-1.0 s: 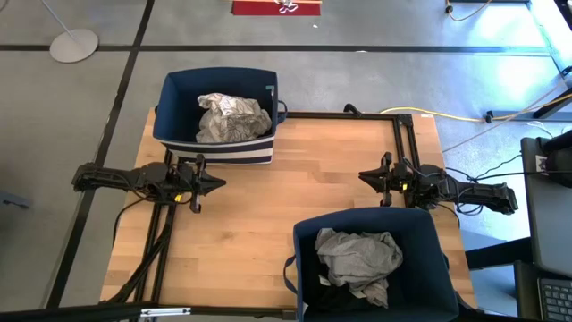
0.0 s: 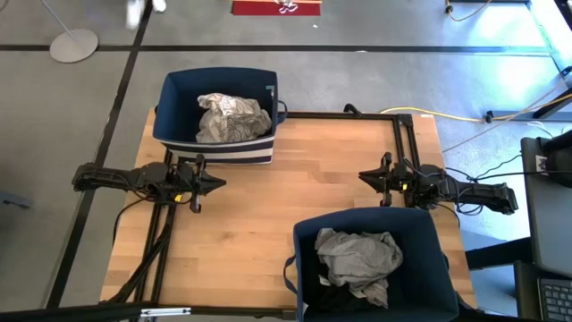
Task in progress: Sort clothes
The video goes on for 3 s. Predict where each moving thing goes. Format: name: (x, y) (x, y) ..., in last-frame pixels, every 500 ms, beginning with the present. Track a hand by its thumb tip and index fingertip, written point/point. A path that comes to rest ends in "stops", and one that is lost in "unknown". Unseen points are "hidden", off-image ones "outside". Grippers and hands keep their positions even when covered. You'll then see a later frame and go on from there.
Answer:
human hand: outside outside (87, 46)/(95, 47) (58, 99)/(68, 97) (18, 236)/(28, 231) outside outside

